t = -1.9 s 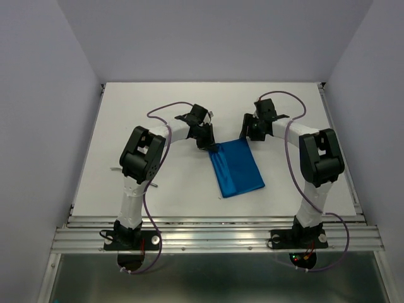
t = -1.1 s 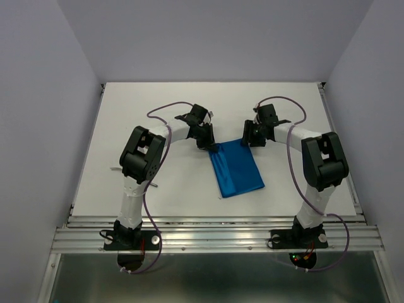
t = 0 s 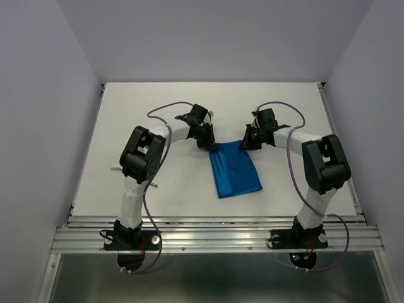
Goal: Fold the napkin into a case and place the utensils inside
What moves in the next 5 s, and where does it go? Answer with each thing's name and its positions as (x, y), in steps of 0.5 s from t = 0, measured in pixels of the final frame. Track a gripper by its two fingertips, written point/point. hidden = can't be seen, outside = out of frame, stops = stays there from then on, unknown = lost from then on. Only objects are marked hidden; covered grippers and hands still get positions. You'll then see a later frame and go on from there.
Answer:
blue napkin: (234, 170) (234, 170) (231, 173) (228, 173) (224, 171) (222, 171) (222, 170) (223, 170) (224, 171) (228, 173) (230, 175)
robot's left gripper: (217, 152)/(217, 152) (217, 152)/(217, 152) (217, 152)/(217, 152) (217, 152)/(217, 152) (210, 156)/(210, 156) (205, 153)/(205, 153) (202, 147)/(202, 147) (202, 141)/(202, 141) (204, 143)/(204, 143) (204, 149)/(204, 149) (205, 150)/(205, 150)
robot's right gripper: (239, 148)/(239, 148) (232, 148)/(232, 148) (220, 149)/(220, 149) (219, 153)/(219, 153) (215, 152)/(215, 152) (213, 152)/(213, 152) (213, 152)/(213, 152) (213, 152)/(213, 152) (213, 153)/(213, 153) (215, 156)/(215, 156) (216, 157)/(216, 157)

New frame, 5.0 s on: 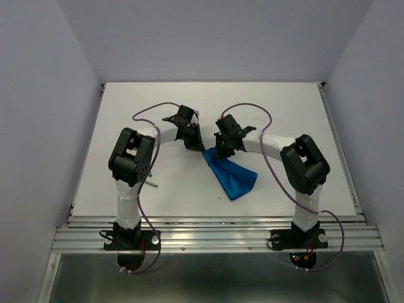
blue napkin: (230, 175) (230, 175) (226, 174) (223, 175) stops
robot's left gripper: (205, 150)/(205, 150) (207, 151)/(207, 151) (207, 151)/(207, 151) (206, 152)/(206, 152) (206, 143)/(206, 143) (209, 148)/(209, 148) (209, 150)/(209, 150) (209, 150)/(209, 150) (207, 151)/(207, 151) (200, 150)/(201, 150) (193, 149)/(204, 146)
robot's right gripper: (216, 157)/(216, 157) (215, 155)/(215, 155) (212, 154)/(212, 154) (211, 157)/(211, 157) (210, 156)/(210, 156) (210, 156)/(210, 156) (207, 156)/(215, 156) (213, 160)/(216, 160) (213, 166)/(213, 166) (209, 168)/(211, 168) (206, 171)/(210, 171)

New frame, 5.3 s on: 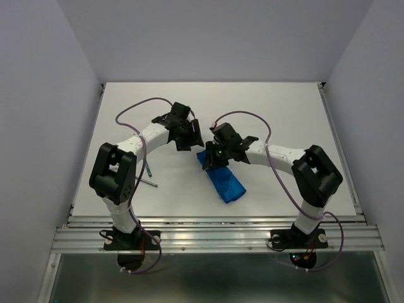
robot's left gripper: (191, 149)/(203, 146) (189, 158)/(202, 154) (191, 159)/(201, 156) (195, 160)/(198, 159) (197, 160)/(197, 160) stops
robot's right gripper: (203, 169)/(207, 169) (209, 162)/(213, 162) (213, 166)/(218, 166) (214, 166)/(218, 166) (205, 161)/(212, 160) (204, 165)/(209, 164) (206, 164)/(209, 163) (206, 163)/(209, 162) (204, 160)/(207, 159) stops

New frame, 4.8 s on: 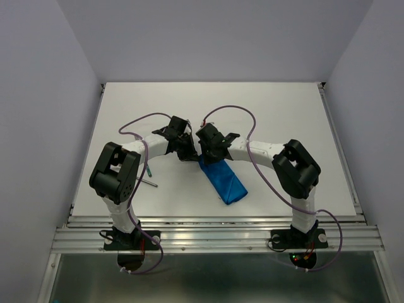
robot's left gripper: (199, 160)/(199, 160) (199, 160)/(199, 160) (199, 160)/(199, 160) (199, 161)/(199, 161) (192, 161)/(195, 159) (188, 163)/(201, 157) (192, 162)/(200, 159) (196, 162)/(199, 161) (195, 163)/(202, 159) (198, 161)/(202, 159) (201, 158)/(201, 158)
robot's right gripper: (205, 161)/(207, 161) (205, 161)/(205, 161) (204, 161)/(204, 161) (202, 163)/(202, 163) (202, 161)/(205, 160) (211, 154)/(215, 154) stops

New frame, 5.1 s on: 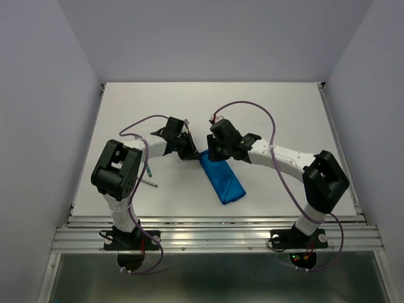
robot's left gripper: (201, 157)/(201, 157) (201, 158)/(201, 158) (200, 158)/(200, 158) (199, 157)/(199, 157) (202, 158)/(202, 158) (202, 159)/(202, 159) (202, 159)/(202, 159) (202, 158)/(202, 158) (194, 155)/(203, 149) (189, 163)/(198, 158) (192, 165)/(196, 163)
robot's right gripper: (209, 157)/(214, 156) (203, 168)/(209, 166) (202, 165)/(208, 162) (199, 164)/(204, 162) (201, 163)/(206, 160) (201, 162)/(206, 160) (202, 161)/(206, 160) (204, 160)/(204, 160) (207, 164)/(207, 164) stops

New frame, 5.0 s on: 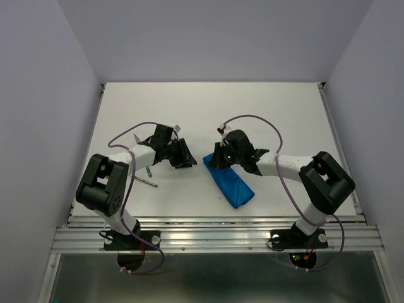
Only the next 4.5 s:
blue napkin: (229, 181) (231, 181) (232, 181) (234, 181) (237, 182) (239, 181) (241, 180) (242, 181) (241, 183) (237, 185)
robot's left gripper: (192, 165)/(196, 163) (204, 165)/(207, 164) (209, 163)/(214, 162) (211, 164)/(217, 164) (215, 164)/(219, 165) (218, 163)/(222, 164) (219, 164)/(223, 164) (219, 164)/(223, 165) (220, 165)/(224, 166) (217, 160)/(220, 160)
robot's right gripper: (208, 165)/(208, 165) (215, 160)/(215, 160) (218, 160)/(218, 160) (219, 161)/(219, 161) (219, 164)/(219, 164) (224, 162)/(224, 162) (232, 157)/(232, 157) (232, 163)/(232, 163) (232, 170)/(232, 170) (226, 171)/(226, 171)

